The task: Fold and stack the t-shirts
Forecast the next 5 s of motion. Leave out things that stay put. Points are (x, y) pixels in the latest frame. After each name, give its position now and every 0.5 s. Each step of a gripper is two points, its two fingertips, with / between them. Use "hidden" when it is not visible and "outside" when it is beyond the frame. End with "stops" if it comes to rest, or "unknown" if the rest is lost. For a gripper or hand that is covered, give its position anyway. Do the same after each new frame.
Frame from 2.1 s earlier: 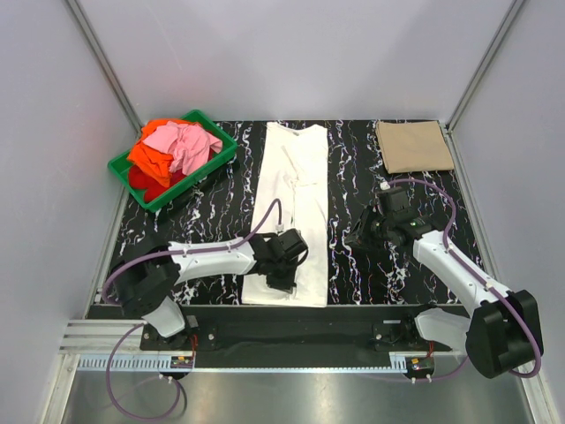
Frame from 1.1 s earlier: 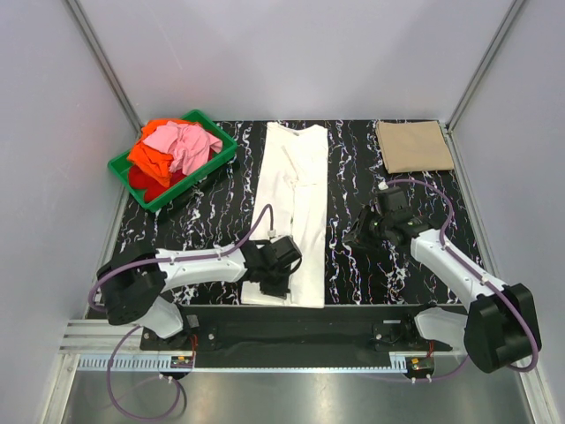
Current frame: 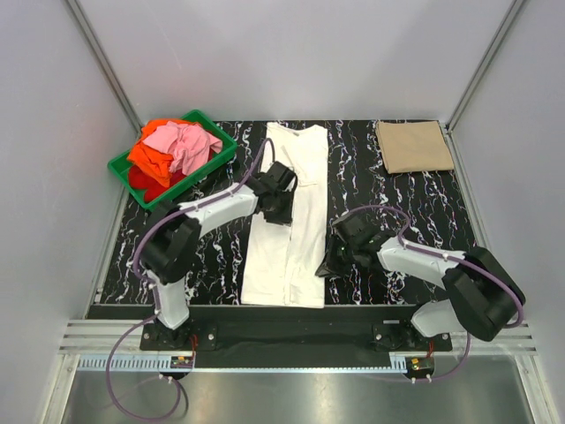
robot's left gripper: (284, 224)/(290, 224) (286, 227)/(291, 228) (287, 226)/(293, 227) (282, 181)/(289, 181) (281, 184)/(287, 183) (277, 184)/(284, 183) (260, 246)/(270, 248) (244, 277)/(255, 277) (245, 289)/(254, 289) (250, 292)/(251, 292) (252, 292)/(252, 292)
robot's right gripper: (317, 273)/(319, 274) (319, 280)/(319, 280) (323, 281)/(324, 282) (326, 204)/(326, 204) (326, 181)/(326, 181) (331, 184)/(331, 184) (325, 280)/(325, 280) (329, 291)/(329, 291) (327, 291)/(328, 292) (330, 295)/(332, 295) (330, 296)/(330, 296)

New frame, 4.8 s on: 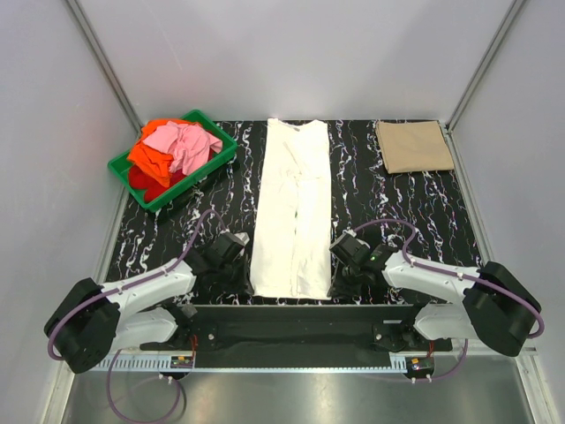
white t-shirt: (294, 211) (294, 211) (295, 202) (295, 191) (295, 180) (295, 175) (295, 173) (295, 172) (295, 172) (295, 173) (297, 203)
robot's left gripper: (252, 292)/(252, 292) (254, 295)/(254, 295) (263, 270)/(263, 270) (269, 222)/(269, 222) (267, 183)/(267, 183) (266, 168)/(266, 168) (263, 165)/(265, 164) (248, 175)/(257, 173) (249, 204)/(259, 203) (257, 209)/(258, 209) (262, 239)/(262, 239)
robot's right gripper: (330, 295)/(332, 296) (332, 296)/(332, 296) (329, 274)/(329, 274) (323, 225)/(323, 225) (323, 190)/(323, 190) (330, 170)/(330, 170) (326, 170)/(328, 170) (327, 175)/(333, 175) (325, 212)/(334, 214) (327, 223)/(329, 223) (337, 249)/(337, 249)

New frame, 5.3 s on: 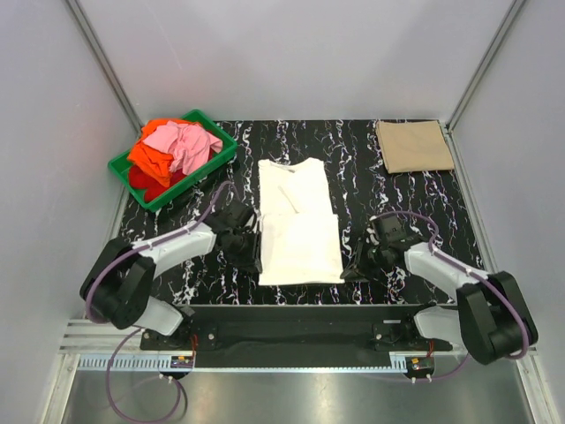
robot's left gripper: (254, 270)/(261, 270) (259, 220)/(265, 219) (260, 218)/(267, 218) (263, 217)/(266, 217) (266, 215)/(266, 215) (259, 209)/(259, 209) (258, 212)/(258, 212) (251, 199)/(258, 199) (265, 216)/(272, 216) (264, 227)/(271, 227) (264, 268)/(268, 269)
robot's right gripper: (342, 277)/(345, 278) (334, 222)/(339, 223) (331, 221)/(336, 222) (333, 222)/(336, 223) (334, 219)/(334, 219) (332, 210)/(332, 210) (327, 215)/(327, 215) (332, 206)/(337, 207) (329, 210)/(329, 210) (331, 213)/(331, 213) (332, 253)/(332, 253)

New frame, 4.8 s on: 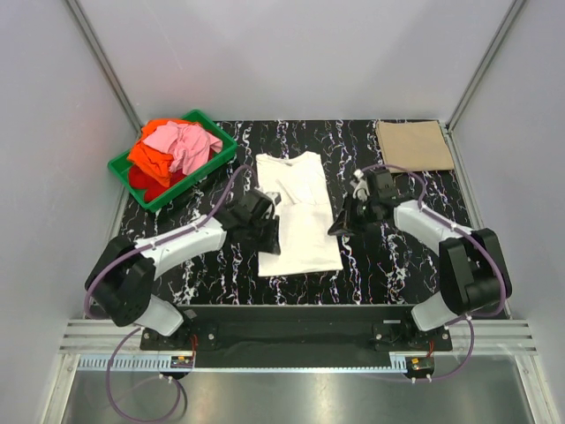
white t-shirt: (297, 217) (297, 217) (297, 217) (297, 217) (297, 217) (297, 217) (297, 217) (301, 227) (304, 234) (302, 224) (296, 209)
robot's left gripper: (275, 250)/(279, 251) (263, 271)/(267, 271) (253, 271)/(259, 271) (250, 279)/(263, 278) (255, 278)/(264, 275) (258, 277)/(264, 275) (262, 277)/(262, 277) (267, 272)/(267, 272) (275, 266)/(275, 266) (252, 211)/(252, 211) (251, 178)/(251, 178)
robot's right gripper: (329, 232)/(329, 232) (333, 263)/(333, 263) (339, 261)/(339, 261) (338, 257)/(347, 262) (338, 266)/(347, 271) (338, 267)/(343, 270) (341, 269)/(342, 269) (349, 266)/(349, 266) (363, 258)/(363, 258) (344, 200)/(344, 200) (329, 173)/(329, 173)

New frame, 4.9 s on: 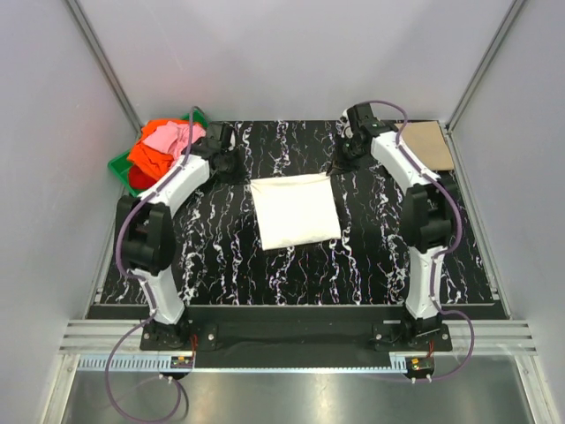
white t-shirt: (296, 210) (298, 198) (298, 195) stops
robot's left gripper: (249, 181)/(249, 181) (256, 167)/(259, 166) (265, 161)/(272, 160) (268, 166)/(275, 165) (273, 160)/(280, 159) (276, 207)/(283, 207) (274, 201)/(282, 200) (265, 206)/(273, 206) (249, 183)/(257, 182) (259, 196)/(267, 195) (269, 203)/(276, 201)
robot's right gripper: (329, 175)/(329, 175) (328, 164)/(337, 167) (328, 167)/(329, 167) (323, 168)/(326, 170) (326, 171)/(327, 171) (327, 211)/(328, 211) (330, 213)/(331, 213) (327, 208)/(327, 208) (301, 199)/(301, 199) (303, 194)/(303, 194) (307, 209)/(307, 209)

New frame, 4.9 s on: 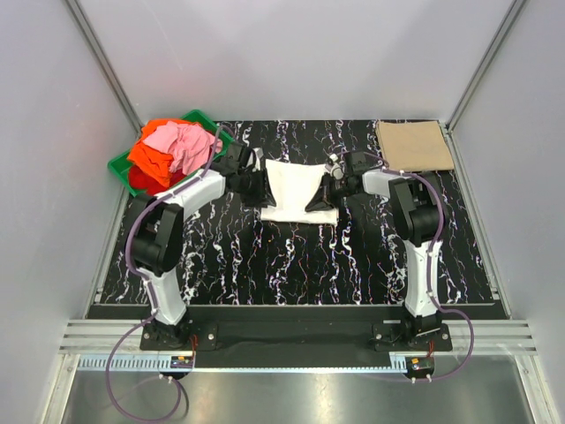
white t-shirt: (300, 192) (300, 193) (298, 192) (298, 192) (312, 186) (348, 172) (385, 151) (410, 138) (413, 139) (418, 137) (419, 138)
robot's left gripper: (268, 206)/(275, 204) (280, 177)/(287, 176) (274, 172)/(281, 171) (274, 171)/(281, 170) (262, 169)/(271, 168) (249, 217)/(259, 218) (249, 216)/(259, 218) (249, 219)/(260, 221) (250, 222)/(260, 223) (249, 221)/(260, 223) (255, 199)/(267, 201)
robot's right gripper: (307, 210)/(307, 210) (329, 171)/(338, 177) (325, 170)/(338, 176) (322, 170)/(334, 175) (332, 174)/(332, 174) (362, 147)/(362, 147) (405, 126)/(405, 126) (429, 104)/(429, 104) (437, 104)/(437, 104) (430, 105)/(454, 98) (419, 101)/(447, 108)

